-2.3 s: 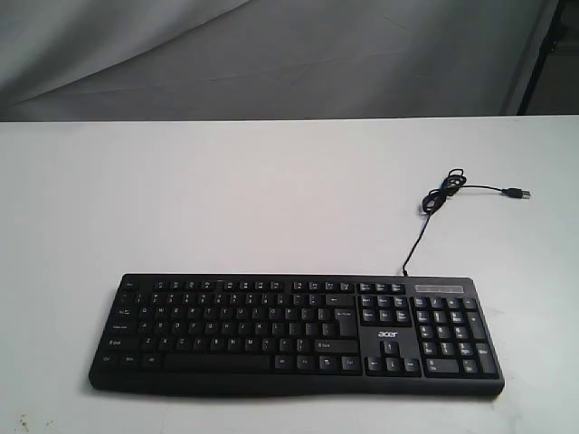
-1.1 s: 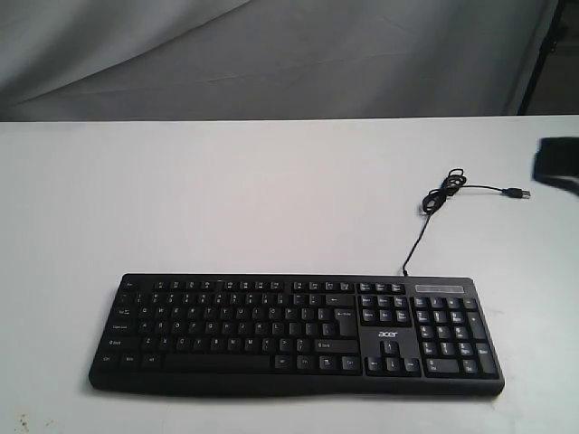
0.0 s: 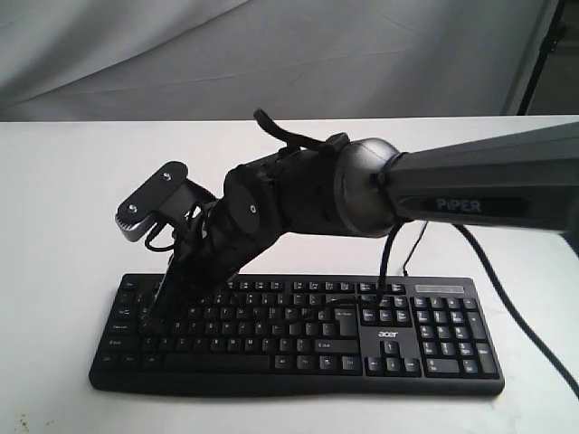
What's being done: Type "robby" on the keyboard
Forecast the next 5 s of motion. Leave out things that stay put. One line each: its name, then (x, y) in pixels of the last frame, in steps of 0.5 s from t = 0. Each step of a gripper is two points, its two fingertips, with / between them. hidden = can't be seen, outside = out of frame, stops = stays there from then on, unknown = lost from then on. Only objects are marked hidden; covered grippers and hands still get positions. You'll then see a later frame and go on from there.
robot's right gripper: (180, 282)/(180, 282) (185, 285)/(185, 285) (188, 297)/(188, 297) (183, 306)/(183, 306) (184, 309)/(184, 309) (186, 312)/(186, 312) (256, 269)/(256, 269) (276, 302)/(276, 302) (270, 306)/(270, 306) (270, 309)/(270, 309) (211, 312)/(211, 312)

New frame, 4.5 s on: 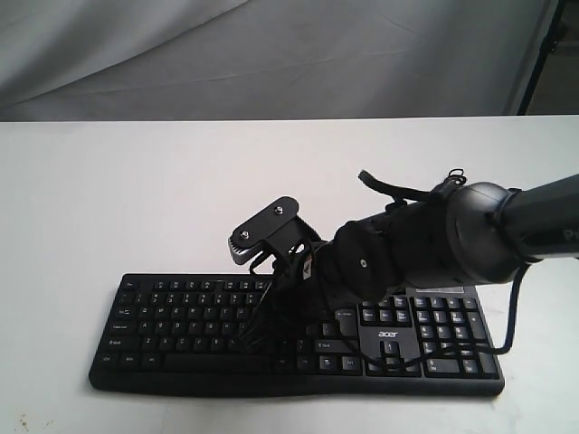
robot's right gripper: (270, 309)/(270, 309) (211, 312)/(211, 312) (202, 343)/(202, 343) (202, 342)/(202, 342) (205, 338)/(205, 338) (208, 342)/(208, 342) (205, 335)/(205, 335) (209, 341)/(209, 341) (228, 287)/(228, 287) (217, 296)/(217, 296) (215, 304)/(215, 304)

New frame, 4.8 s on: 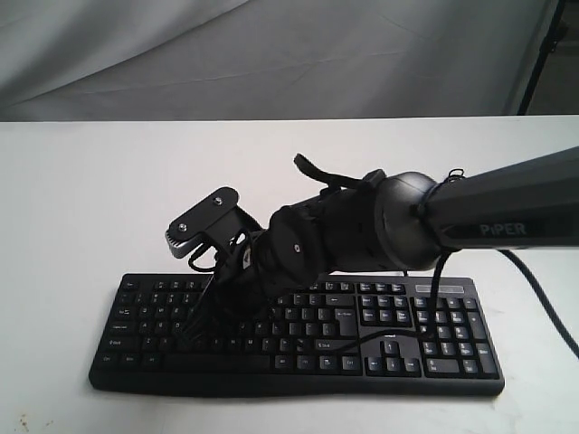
robot's right gripper: (215, 304)/(215, 304) (219, 312)/(219, 312) (214, 292)/(214, 292) (319, 254)/(319, 254) (367, 222)/(367, 222) (451, 197)/(451, 197) outside outside outside stops

